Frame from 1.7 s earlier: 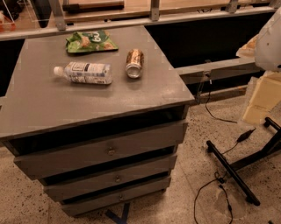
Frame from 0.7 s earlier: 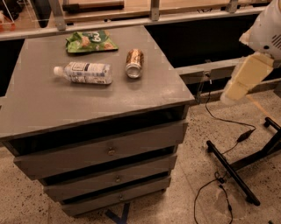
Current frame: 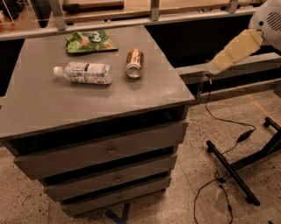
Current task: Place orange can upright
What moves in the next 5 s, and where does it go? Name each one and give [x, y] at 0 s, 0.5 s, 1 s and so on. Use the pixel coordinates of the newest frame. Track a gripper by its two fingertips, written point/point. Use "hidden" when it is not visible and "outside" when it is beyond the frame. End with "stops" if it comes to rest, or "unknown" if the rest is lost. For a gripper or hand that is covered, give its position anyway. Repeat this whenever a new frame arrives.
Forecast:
robot gripper: [209, 70]/[242, 45] [196, 53]/[235, 52] [183, 40]/[223, 56] [179, 36]/[221, 56] [169, 29]/[214, 55] [155, 27]/[203, 53] [142, 32]/[191, 54] [130, 39]/[179, 57] [124, 43]/[172, 57] [118, 44]/[168, 55] [116, 48]/[165, 55]

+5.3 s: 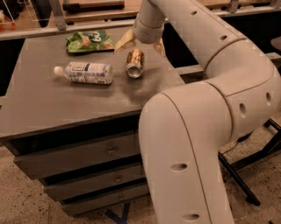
orange can: [135, 63] [135, 63] [135, 63] [135, 63] [134, 62] [132, 48] [131, 34] [133, 26] [137, 25] [140, 24] [140, 35]
robot gripper: [115, 50]/[164, 56] [112, 52]/[160, 57] [113, 54]/[155, 59] [123, 58]/[146, 60] [124, 58]/[144, 59] [121, 40]/[142, 42] [119, 22]/[140, 25] [120, 13]/[138, 15] [124, 14]/[139, 14] [128, 15]/[141, 13] [128, 27]/[140, 24]

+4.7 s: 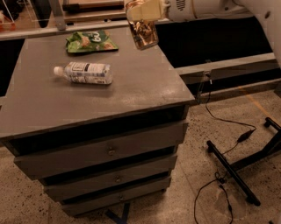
orange can: [141, 24] [139, 41] [134, 52] [135, 47] [135, 46] [134, 50] [133, 55] [135, 60] [135, 63] [135, 66] [134, 67]
robot gripper: [130, 15]/[141, 13] [127, 33]/[139, 30] [122, 46]/[137, 40] [124, 42]/[142, 34] [124, 42]/[143, 33] [123, 46]/[142, 36] [122, 52]/[142, 42] [124, 56]/[144, 47] [124, 59]/[145, 50] [124, 62]/[145, 52] [123, 63]/[145, 54]

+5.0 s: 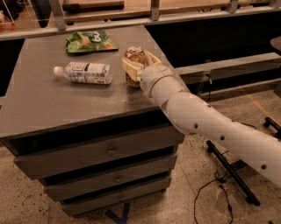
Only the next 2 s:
robot gripper: [123, 63]/[145, 54] [123, 63]/[145, 54] [122, 63]/[145, 55] [118, 66]/[150, 56] [106, 75]/[162, 58]

